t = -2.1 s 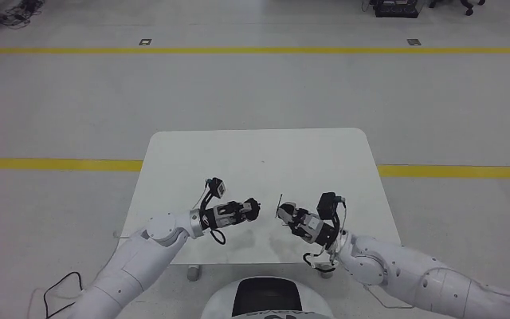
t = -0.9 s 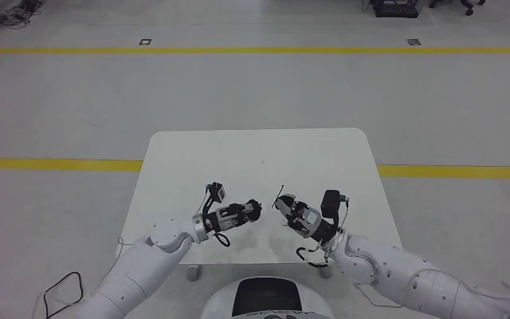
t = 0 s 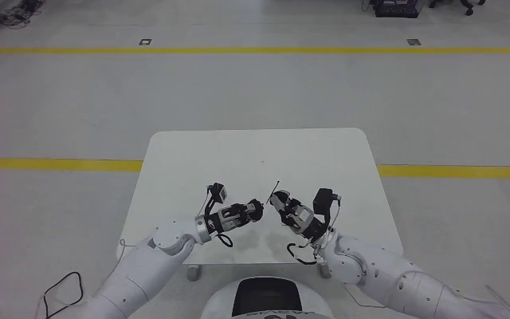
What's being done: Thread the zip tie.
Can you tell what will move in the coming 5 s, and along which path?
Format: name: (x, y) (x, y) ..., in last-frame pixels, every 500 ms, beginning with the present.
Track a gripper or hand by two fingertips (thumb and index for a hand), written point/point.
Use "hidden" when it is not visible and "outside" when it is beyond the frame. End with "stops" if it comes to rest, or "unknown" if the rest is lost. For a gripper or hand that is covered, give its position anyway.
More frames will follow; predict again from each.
hand on the right: (272, 196)/(275, 193) (269, 196)/(273, 193) (268, 196)/(272, 194) (267, 197)/(271, 194) (267, 198)/(271, 195) (267, 199)/(271, 197) (266, 201)/(270, 199) (267, 202)/(271, 199) (266, 203)/(270, 200) (267, 213)/(285, 198) (266, 211)/(286, 197)
robot's right gripper: (271, 194)/(271, 194) (268, 194)/(268, 193) (266, 194)/(267, 194) (267, 195)/(267, 195) (266, 196)/(266, 196) (268, 198)/(268, 198) (266, 200)/(266, 199) (266, 200)/(266, 200) (265, 202)/(266, 202) (267, 215)/(287, 194) (266, 213)/(286, 194)

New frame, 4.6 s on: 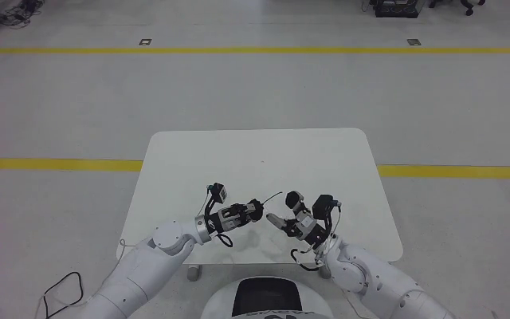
black zip tie: (272, 197) (265, 196) (257, 194) (248, 191) (248, 192) (254, 197) (259, 195) (262, 188) (263, 184) (262, 181) (265, 185)
black zip tie: (255, 207) (250, 207) (244, 206) (237, 203) (237, 204) (245, 210) (252, 209) (257, 203) (259, 200) (259, 197) (262, 201)
hand on the left: (254, 206)/(261, 205) (248, 206)/(255, 205) (240, 204)/(248, 203) (232, 202)/(240, 200) (232, 203)/(240, 201) (239, 208)/(248, 206) (246, 207)/(255, 205) (250, 202)/(259, 200) (253, 199)/(261, 197) (252, 197)/(260, 194) (255, 200)/(264, 198)
hand on the right: (267, 215)/(289, 197) (266, 210)/(285, 196) (269, 208)/(282, 199) (275, 207)/(280, 204) (286, 210)/(284, 209) (293, 207)/(283, 213) (296, 200)/(280, 212) (296, 191)/(276, 207) (296, 187)/(275, 205) (295, 189)/(274, 205) (290, 191)/(275, 203)
robot's left gripper: (262, 206)/(262, 206) (257, 205)/(257, 205) (250, 205)/(249, 204) (242, 202)/(242, 201) (243, 203)/(242, 203) (247, 211)/(247, 210) (256, 211)/(255, 211) (261, 201)/(260, 201) (264, 198)/(263, 197) (262, 194)/(262, 194) (265, 198)/(265, 198)
robot's right gripper: (267, 217)/(289, 193) (266, 212)/(284, 194) (267, 208)/(279, 198) (276, 208)/(279, 208) (291, 211)/(283, 217) (293, 207)/(281, 219) (299, 201)/(279, 217) (298, 190)/(273, 211) (300, 186)/(272, 208) (302, 188)/(272, 210) (293, 190)/(272, 206)

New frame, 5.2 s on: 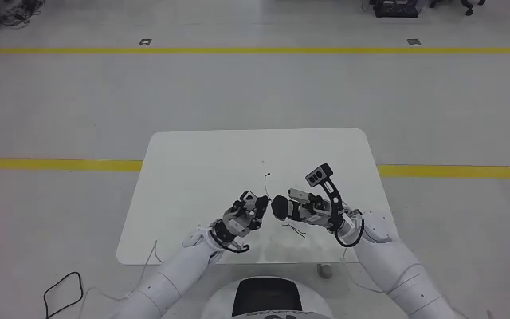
black zip tie: (266, 187) (265, 188) (265, 190) (264, 191) (269, 194) (275, 197) (277, 198) (280, 199) stops
hand on the right: (288, 192)/(275, 202) (285, 195)/(275, 201) (281, 197)/(275, 201) (277, 199)/(276, 200) (276, 200)/(276, 199) stops
robot's right gripper: (292, 190)/(272, 205) (289, 193)/(271, 206) (285, 195)/(272, 205) (278, 199)/(274, 203) (274, 201)/(274, 201) stops

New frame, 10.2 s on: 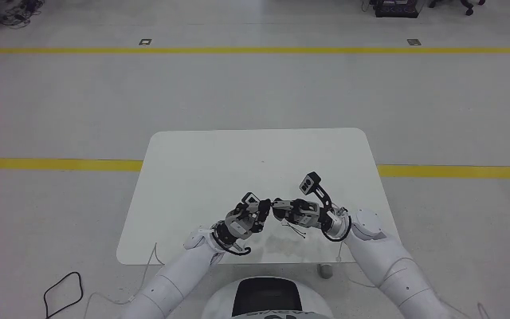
hand on the right: (273, 204)/(276, 202) (272, 204)/(275, 202) (272, 204)/(275, 202) (272, 204)/(275, 202) (272, 204)/(275, 202) (273, 204)/(275, 202) (278, 197)/(277, 202) (287, 186)/(279, 203) (299, 179)/(284, 202) (307, 175)/(292, 198) (310, 173)/(294, 195)
robot's right gripper: (272, 204)/(271, 204) (271, 204)/(271, 204) (270, 204)/(270, 204) (271, 204)/(270, 204) (271, 204)/(270, 204) (271, 204)/(271, 204) (274, 202)/(274, 202) (289, 183)/(275, 205) (303, 178)/(282, 203) (310, 174)/(290, 199) (314, 170)/(292, 194)

